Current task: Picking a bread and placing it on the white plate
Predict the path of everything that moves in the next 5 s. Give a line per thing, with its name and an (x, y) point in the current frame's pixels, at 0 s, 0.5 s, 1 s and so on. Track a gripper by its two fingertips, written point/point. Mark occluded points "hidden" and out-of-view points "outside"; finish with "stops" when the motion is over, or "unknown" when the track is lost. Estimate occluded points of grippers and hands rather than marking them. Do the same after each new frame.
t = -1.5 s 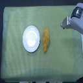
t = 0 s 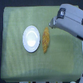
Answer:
golden bread pastry: (46, 40) (46, 40) (46, 40) (46, 40) (46, 40) (46, 40) (46, 40) (46, 39) (46, 39) (44, 39) (40, 40)
robot gripper: (52, 28)/(61, 29) (47, 30)/(56, 30) (46, 30)/(54, 31) (43, 31)/(51, 32) (42, 33)/(50, 34) (41, 34)/(49, 34) (42, 34)/(48, 34) (43, 33)/(49, 33) (44, 32)/(49, 33) (42, 32)/(47, 33) (38, 32)/(43, 33)

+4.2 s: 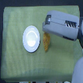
golden bread pastry: (47, 39) (43, 39) (39, 40) (35, 38) (32, 35) (32, 36) (32, 36) stops
robot gripper: (45, 32)/(50, 32) (41, 32)/(46, 33) (37, 32)/(42, 33) (33, 30)/(38, 31) (30, 28)/(35, 28) (29, 28)/(35, 29) (29, 29)/(35, 30) (28, 29)/(36, 30) (29, 25)/(38, 26) (32, 19)/(42, 20) (40, 17)/(51, 19)

